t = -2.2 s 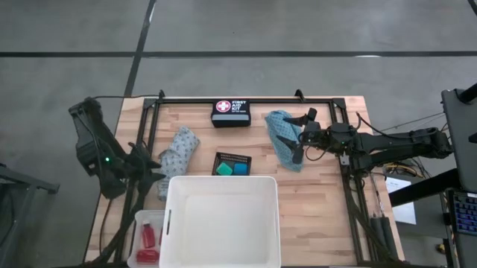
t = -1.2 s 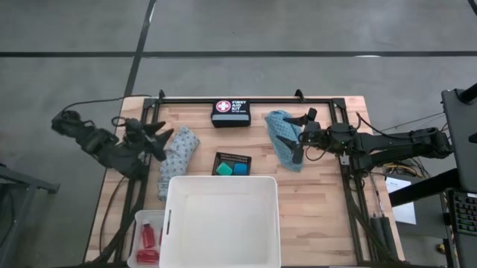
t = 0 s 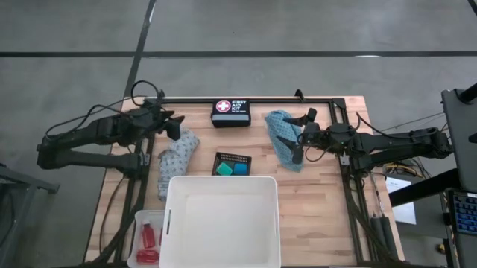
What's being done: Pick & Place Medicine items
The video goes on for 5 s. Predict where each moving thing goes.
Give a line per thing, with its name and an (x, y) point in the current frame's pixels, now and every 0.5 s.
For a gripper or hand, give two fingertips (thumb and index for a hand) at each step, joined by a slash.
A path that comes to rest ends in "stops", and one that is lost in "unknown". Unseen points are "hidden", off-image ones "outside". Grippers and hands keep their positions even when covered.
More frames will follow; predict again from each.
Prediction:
robot's left gripper: (175, 111)/(185, 116) (166, 122)/(178, 124) (161, 137)/(174, 138) (169, 140)/(182, 139) (164, 145)/(182, 143) (161, 152)/(179, 150) (159, 166)/(178, 164) (159, 168)/(178, 166) (163, 169)/(182, 169) (163, 171)/(181, 170) (167, 171)/(180, 170)

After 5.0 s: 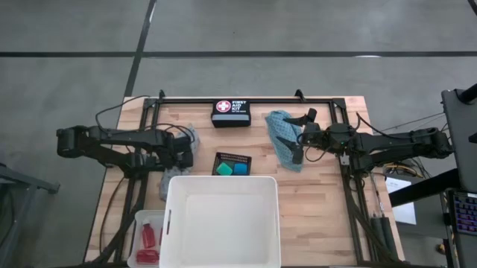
grey patterned cloth: (178, 162) (178, 160) (177, 150) (183, 128) (197, 127) (210, 125) (217, 145) (221, 160) (219, 177) (220, 196) (218, 204)
robot's left gripper: (167, 171)/(180, 170) (172, 170)/(177, 170) (174, 158)/(179, 158) (177, 134)/(182, 133) (187, 102)/(191, 104) (209, 128)/(208, 131) (212, 159)/(210, 165) (215, 165)/(215, 171) (214, 180)/(214, 186) (210, 201)/(209, 208) (210, 204)/(211, 210)

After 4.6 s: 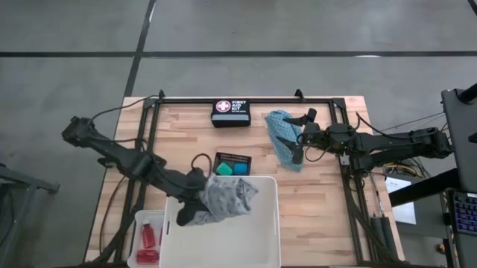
grey patterned cloth: (221, 199) (218, 205) (217, 210) (217, 213) stops
robot's left gripper: (212, 203)/(211, 209) (210, 204)/(211, 211) (211, 207)/(212, 214) (210, 212)/(211, 218) (209, 211)/(213, 221) (208, 210)/(213, 223) (211, 197)/(213, 211) (216, 178)/(209, 198) (224, 139)/(223, 157) (218, 113)/(219, 128) (207, 111)/(209, 126)

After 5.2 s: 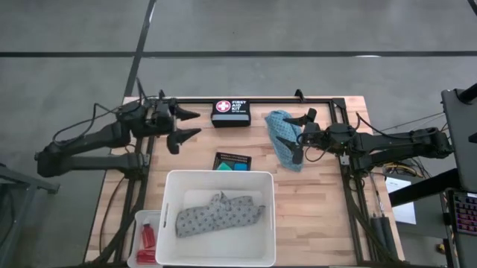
robot's left gripper: (201, 114)/(201, 129) (187, 126)/(187, 140) (179, 134)/(178, 147) (187, 140)/(186, 151) stops
robot's right gripper: (277, 136)/(283, 120) (277, 136)/(283, 120) (277, 136)/(283, 120) (277, 136)/(283, 120) (277, 136)/(283, 120) (277, 136)/(283, 120) (277, 136)/(283, 120) (283, 128)/(291, 113) (293, 111)/(305, 100) (288, 116)/(300, 110) (282, 127)/(295, 120)

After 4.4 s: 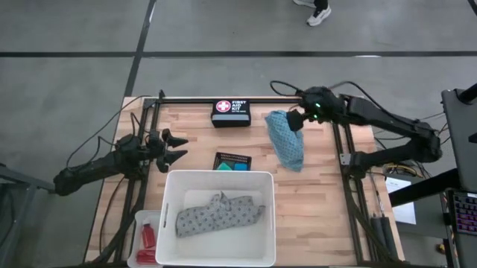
blue patterned cloth: (285, 139) (285, 139) (285, 139) (286, 140) (285, 141) (284, 141) (289, 128) (289, 116) (278, 109) (272, 124) (250, 145)
robot's right gripper: (287, 112)/(299, 105) (283, 124)/(296, 117) (281, 135)/(293, 129) (279, 142)/(291, 136) (280, 142)/(288, 139) (281, 141)/(286, 139) (285, 124)/(289, 123) (292, 119)/(296, 118) (286, 116)/(288, 112) (285, 135)/(284, 128) (274, 154)/(271, 147)

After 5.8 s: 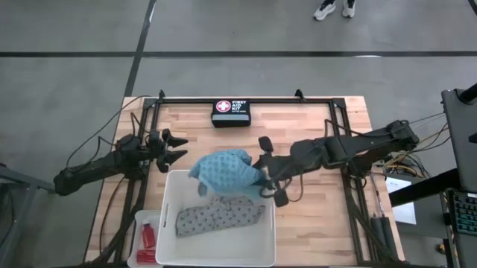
blue patterned cloth: (228, 173) (227, 179) (225, 185) (225, 190) (225, 191) (226, 192) (227, 192) (227, 193) (227, 193) (227, 195) (227, 203)
large white plastic bin: (217, 218) (217, 218) (217, 218) (217, 218) (217, 217) (217, 217) (217, 217) (217, 217) (217, 217) (217, 219) (217, 229)
hand on the left: outside outside outside outside outside outside outside outside (333, 16)/(328, 19) (358, 30)/(354, 32) (379, 36)/(372, 40)
hand on the right: outside outside outside outside outside outside outside (416, 20)/(418, 28) (404, 74)/(408, 86) (401, 178)/(411, 195) (377, 229)/(400, 255)
robot's right gripper: (245, 181)/(244, 174) (241, 191)/(239, 184) (239, 202)/(238, 196) (240, 204)/(239, 197) (238, 207)/(237, 194) (236, 208)/(236, 191) (233, 189)/(236, 171) (229, 175)/(233, 159) (221, 175)/(224, 161) (223, 191)/(223, 177) (223, 199)/(221, 184)

